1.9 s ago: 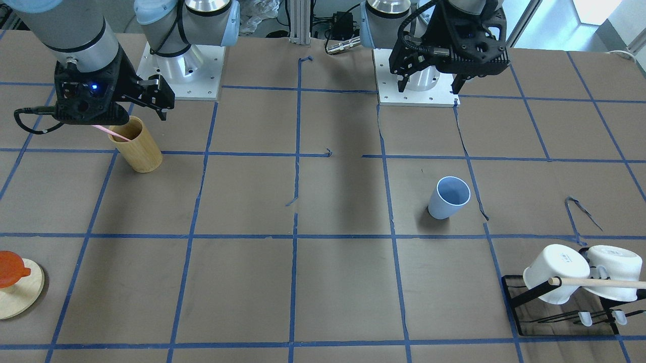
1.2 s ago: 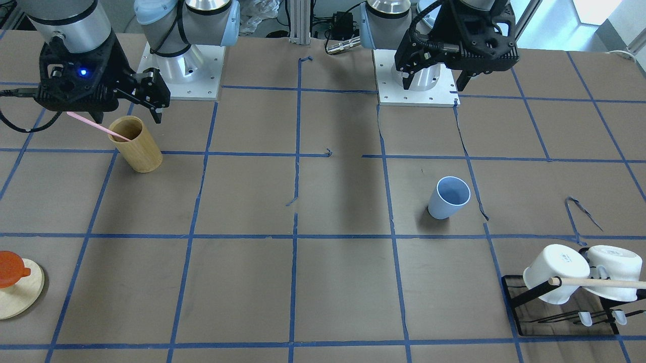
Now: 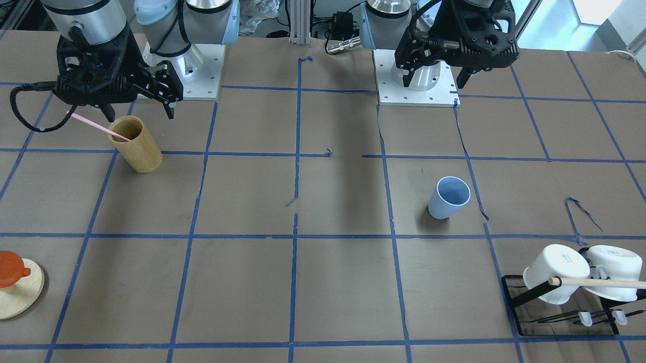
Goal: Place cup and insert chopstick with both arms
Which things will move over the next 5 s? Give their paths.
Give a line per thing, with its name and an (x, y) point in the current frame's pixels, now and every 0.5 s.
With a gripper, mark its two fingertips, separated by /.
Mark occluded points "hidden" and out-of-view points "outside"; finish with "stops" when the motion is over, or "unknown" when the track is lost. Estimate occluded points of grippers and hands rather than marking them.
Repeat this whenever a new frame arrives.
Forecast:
robot's left gripper: (454, 87)/(405, 85) (454, 86)/(405, 84) (453, 84)/(405, 82) (451, 83)/(403, 81) (450, 81)/(403, 79) (449, 79)/(402, 77) (448, 77)/(402, 75) (453, 79)/(407, 77) (469, 96)/(425, 90) (465, 131)/(425, 125) (453, 179)/(416, 169)
robot's right gripper: (171, 116)/(117, 119) (169, 115)/(116, 118) (170, 114)/(116, 117) (168, 114)/(115, 116) (168, 114)/(115, 116) (168, 114)/(114, 117) (165, 112)/(113, 114) (126, 112)/(77, 114) (97, 95)/(51, 103) (103, 90)/(63, 98) (98, 94)/(74, 99)

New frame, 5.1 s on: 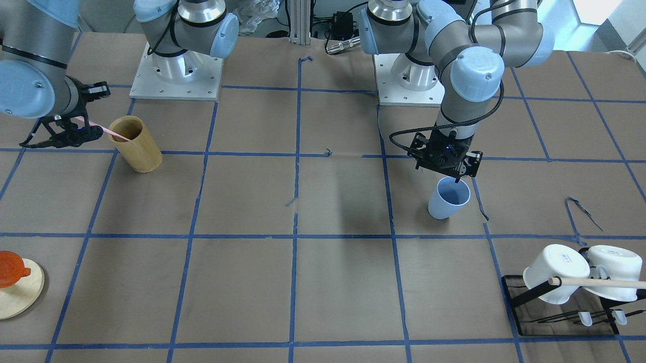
pink chopstick: (100, 126) (101, 127) (102, 127) (103, 128) (104, 128) (101, 129) (102, 127) (102, 124) (101, 121) (99, 118) (97, 111)
robot's left gripper: (452, 187)/(416, 174) (449, 211)/(415, 193) (445, 214)/(416, 199) (432, 209)/(430, 208) (432, 208)/(430, 207) (445, 213)/(433, 208) (463, 207)/(450, 202) (458, 203)/(444, 200) (465, 203)/(434, 197) (450, 200)/(424, 195) (436, 198)/(434, 197)
robot's right gripper: (98, 95)/(74, 100) (94, 106)/(68, 111) (92, 110)/(68, 115) (90, 112)/(73, 115) (90, 111)/(77, 114) (88, 114)/(86, 114) (92, 111)/(90, 111) (90, 101)/(88, 101) (86, 92)/(84, 93) (84, 87)/(82, 88) (79, 78)/(77, 78)

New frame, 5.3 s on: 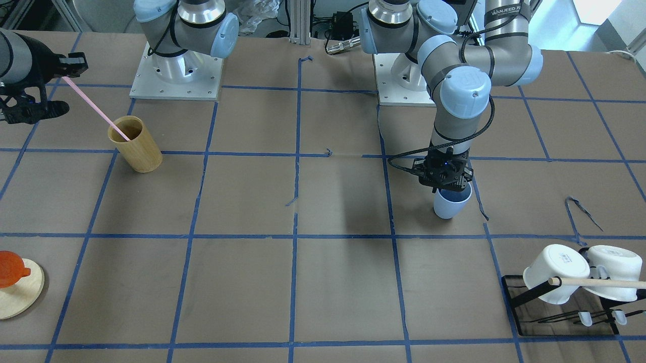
light blue cup: (451, 200) (404, 197) (357, 197) (310, 197) (286, 197) stops
pink chopstick: (96, 108) (90, 108) (93, 111) (96, 114) (116, 116) (151, 117) (188, 121) (231, 143) (274, 164) (285, 175) (284, 184)
robot's left gripper: (432, 198)/(430, 198) (370, 190)/(368, 190) (291, 194)/(289, 194) (267, 203)/(265, 204) (283, 196)/(250, 202) (322, 170)/(280, 172) (376, 116)/(330, 113) (418, 88)/(370, 86) (459, 95)/(410, 92) stops
robot's right gripper: (76, 72)/(74, 72) (68, 60)/(66, 60) (66, 59)/(64, 59) (83, 68)/(81, 68) (96, 73)/(95, 73) (138, 72)/(136, 71) (193, 73)/(191, 73) (254, 82)/(252, 82) (284, 105)/(283, 104) (291, 120)/(290, 119) (292, 124)/(290, 122)

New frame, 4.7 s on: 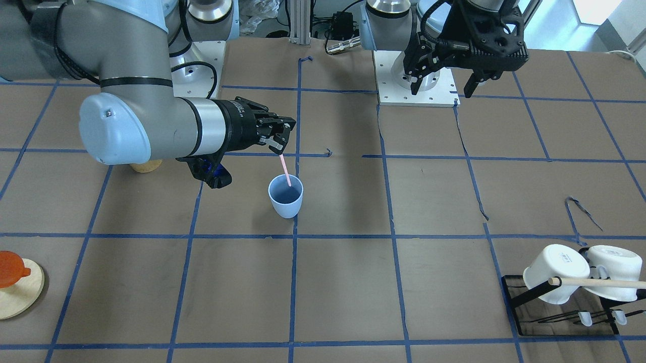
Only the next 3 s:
pink chopstick: (287, 177) (283, 188) (284, 203) stops
robot's right gripper: (292, 122)/(291, 121) (296, 128)/(285, 117) (284, 136)/(251, 112) (223, 137)/(176, 135) (185, 140)/(132, 147) (171, 129)/(115, 133) (173, 117)/(119, 121)

